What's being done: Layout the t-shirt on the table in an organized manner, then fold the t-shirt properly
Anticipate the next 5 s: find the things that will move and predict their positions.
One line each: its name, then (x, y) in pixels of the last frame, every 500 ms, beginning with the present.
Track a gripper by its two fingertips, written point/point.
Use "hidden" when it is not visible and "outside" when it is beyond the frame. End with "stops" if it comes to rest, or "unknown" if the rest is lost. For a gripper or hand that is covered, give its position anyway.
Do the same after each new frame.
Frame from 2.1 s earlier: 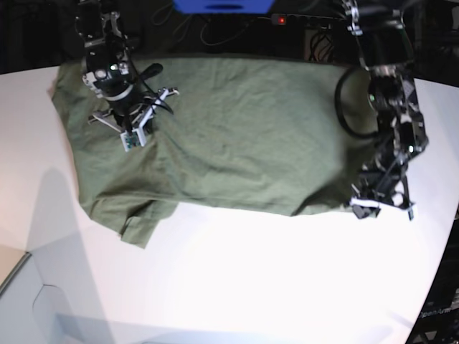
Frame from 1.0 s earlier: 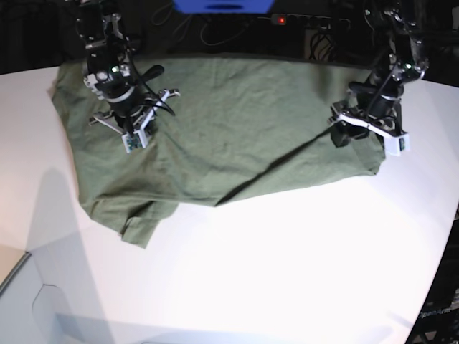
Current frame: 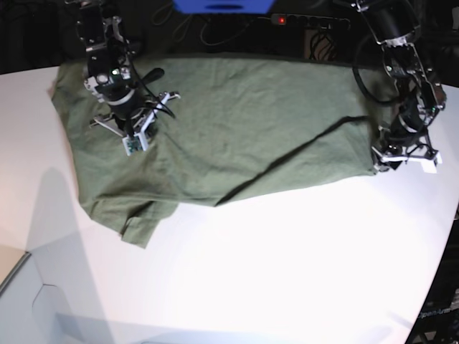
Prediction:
green t-shirt: (213, 130) (213, 130) (238, 147) (232, 142) (225, 138) (224, 137) (227, 137) (235, 138) (233, 144) stops
robot's left gripper: (389, 160)/(378, 172) (378, 169)/(378, 169) (401, 284)/(400, 284) (382, 263)/(381, 263) (406, 245)/(397, 254) (382, 235)/(372, 241) (362, 167)/(355, 171) (381, 156)/(374, 159) (382, 155)/(374, 159) (380, 183)/(373, 187) (378, 154)/(371, 158)
robot's right gripper: (151, 138)/(150, 138) (150, 138)/(150, 138) (150, 143)/(149, 143) (149, 145)/(148, 145) (148, 147)/(147, 147) (148, 150)/(147, 150) (144, 197)/(143, 197) (135, 222)/(134, 222) (73, 231)/(73, 230) (106, 210)/(105, 210) (105, 200)/(104, 200)

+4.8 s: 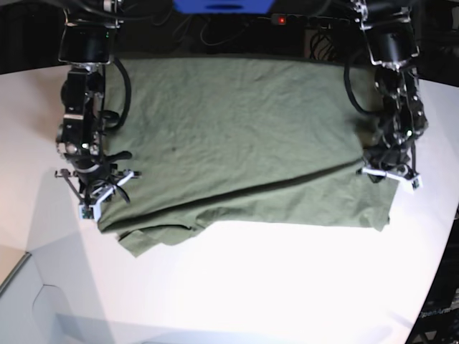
green t-shirt: (235, 144) (234, 142) (233, 140) (233, 140) (241, 148) (241, 150) (240, 153) (239, 159) (224, 172) (220, 175) (220, 175)
robot's left gripper: (378, 173)/(371, 178) (367, 130)/(359, 133) (360, 146)/(352, 149) (372, 175)/(365, 179) (386, 213)/(379, 217) (388, 261)/(380, 265) (376, 167)/(368, 170) (377, 197)/(370, 201) (357, 226)/(349, 229) (372, 243)/(364, 246) (365, 181)/(357, 183)
robot's right gripper: (110, 200)/(109, 200) (108, 200)/(107, 200) (113, 195)/(112, 195) (114, 188)/(114, 188) (113, 186)/(112, 186) (92, 221)/(92, 221) (106, 178)/(105, 178) (112, 195)/(111, 194) (90, 226)/(90, 226) (78, 235)/(78, 235) (106, 181)/(105, 181)

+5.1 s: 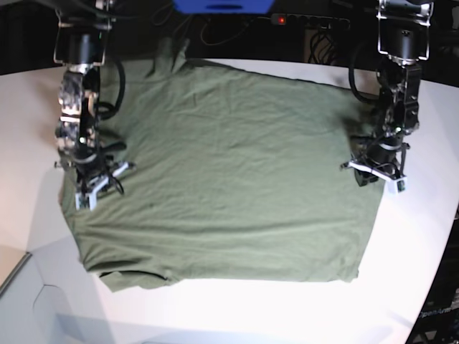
green t-shirt: (220, 175) (219, 177) (219, 180) (218, 181) (218, 181) (218, 181) (218, 181) (218, 181) (218, 181) (218, 183) (217, 187)
robot's left gripper: (365, 178)/(357, 181) (366, 186)/(358, 188) (389, 213)/(381, 216) (402, 132)/(387, 140) (398, 107)/(383, 114) (401, 107)/(389, 114) (385, 114)/(384, 114) (384, 114)/(383, 114) (385, 114)/(383, 114) (382, 118)/(381, 118) (388, 156)/(387, 157)
robot's right gripper: (106, 187)/(106, 187) (103, 212)/(102, 212) (87, 217)/(87, 217) (80, 149)/(65, 147) (84, 133)/(67, 132) (85, 130)/(68, 130) (78, 102)/(61, 101) (102, 79)/(85, 79) (106, 77)/(97, 77) (90, 100)/(88, 100) (84, 141)/(83, 141)

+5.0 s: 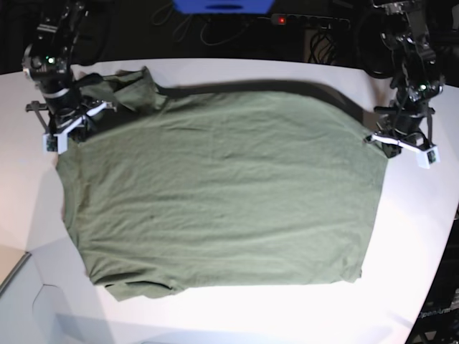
green t-shirt: (217, 187) (216, 198) (215, 206) (215, 210) (215, 213) stops
robot's left gripper: (388, 156)/(387, 157) (385, 167)/(384, 167) (387, 178)/(386, 178) (396, 185)/(395, 186) (391, 183)/(390, 183) (389, 190)/(388, 191) (386, 196)/(383, 199) (384, 187)/(381, 190) (398, 189)/(388, 198) (389, 157)/(378, 164) (386, 162)/(374, 169)
robot's right gripper: (84, 141)/(83, 141) (83, 157)/(82, 157) (80, 172)/(79, 172) (78, 181)/(77, 181) (78, 197)/(77, 197) (80, 193)/(79, 192) (89, 199)/(81, 198) (77, 191)/(68, 190) (76, 184)/(67, 183) stops

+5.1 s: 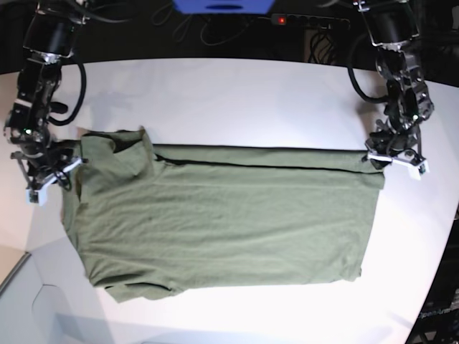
green t-shirt: (215, 214) (215, 214) (215, 214) (215, 214) (215, 214) (215, 216) (215, 219) (216, 224) (218, 226) (216, 203) (219, 175)
robot's left gripper: (385, 162)/(374, 169) (379, 164)/(378, 165) (379, 164)/(378, 165) (379, 164)/(378, 165) (379, 164)/(378, 165) (379, 164)/(378, 165) (388, 188)/(387, 189) (384, 240)/(382, 241) (390, 229)/(389, 230) (399, 177)/(398, 177) (396, 134)/(395, 135)
robot's right gripper: (67, 184)/(59, 183) (55, 183)/(43, 180) (63, 158)/(49, 155) (61, 162)/(46, 159) (69, 158)/(55, 155) (66, 152)/(64, 151) (60, 176)/(58, 176) (46, 217)/(44, 216) (45, 218)/(43, 218) (57, 157)/(55, 157) (62, 109)/(61, 109)

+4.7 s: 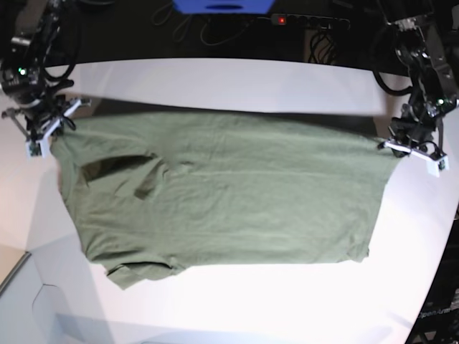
green t-shirt: (218, 187) (220, 167) (221, 164) stops
robot's left gripper: (397, 156)/(396, 157) (400, 125)/(399, 126) (405, 122)/(403, 123) (402, 114)/(400, 114) (403, 113)/(399, 115) (433, 132)/(416, 140) (437, 206)/(425, 219) (395, 227)/(380, 236) (385, 248)/(369, 255) (378, 228)/(362, 234) (375, 228)/(367, 231)
robot's right gripper: (60, 134)/(58, 134) (63, 105)/(62, 106) (67, 100)/(66, 100) (76, 91)/(58, 93) (76, 91)/(58, 93) (76, 94)/(58, 95) (73, 108)/(55, 109) (61, 119)/(43, 121) (58, 125)/(40, 127) (54, 132)/(36, 134) (60, 227)/(41, 229)

